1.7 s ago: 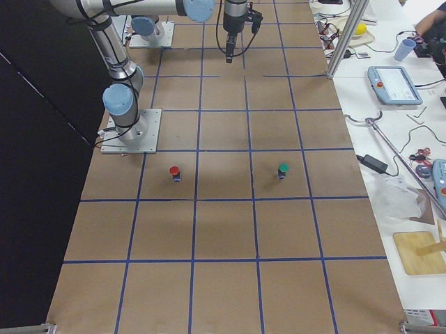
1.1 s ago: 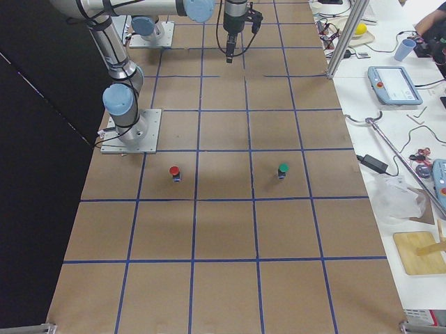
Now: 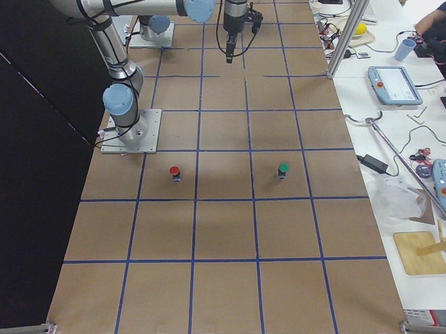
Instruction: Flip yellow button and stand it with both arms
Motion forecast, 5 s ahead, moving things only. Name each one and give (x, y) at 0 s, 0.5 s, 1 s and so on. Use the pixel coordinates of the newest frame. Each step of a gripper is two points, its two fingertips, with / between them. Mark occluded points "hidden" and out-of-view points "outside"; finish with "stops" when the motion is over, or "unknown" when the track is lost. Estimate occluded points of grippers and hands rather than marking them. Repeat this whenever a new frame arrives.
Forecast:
robot's left gripper: outside outside outside/(232, 1) (227, 5)/(227, 10) (227, 6)/(228, 11) (229, 5)/(229, 10) (229, 7)/(229, 10) (234, 4)/(234, 7) (243, 5)/(242, 7) (248, 10)/(249, 8) (250, 2)/outside
robot's right gripper: (232, 49)/(229, 63) (232, 49)/(229, 63) (232, 49)/(229, 63) (232, 49)/(229, 63) (235, 53)/(231, 66) (240, 64)/(232, 77) (243, 56)/(233, 71) (244, 35)/(233, 52) (243, 25)/(232, 42) (247, 10)/(233, 27) outside/(246, 12)

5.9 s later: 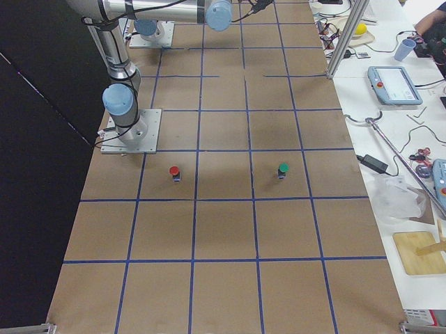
yellow push button: hidden hidden hidden hidden hidden hidden hidden (240, 94) (239, 118) (237, 142) (236, 158)
robot's left gripper: outside outside outside outside outside (249, 4)/outside (247, 12)/(250, 8) (243, 1)/(245, 8) outside outside outside
robot's right gripper: outside outside outside outside outside (270, 16)/(262, 23) (255, 56)/(249, 62) (247, 92)/(242, 98) (244, 122)/(237, 126) (241, 144)/(235, 147) (244, 161)/(236, 164)

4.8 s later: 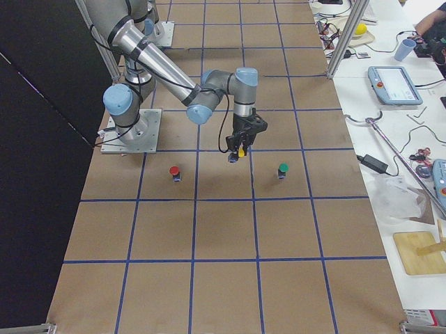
yellow push button: (236, 155) (235, 162) (234, 168) stops
robot's right gripper: (244, 156)/(236, 158) (243, 167)/(235, 170) (241, 169)/(233, 172) (241, 169)/(233, 172) (241, 170)/(231, 173) (244, 165)/(227, 172) (244, 161)/(230, 169) (248, 141)/(236, 151) (244, 90)/(236, 103) (237, 49)/(233, 62) (232, 46)/(229, 60)

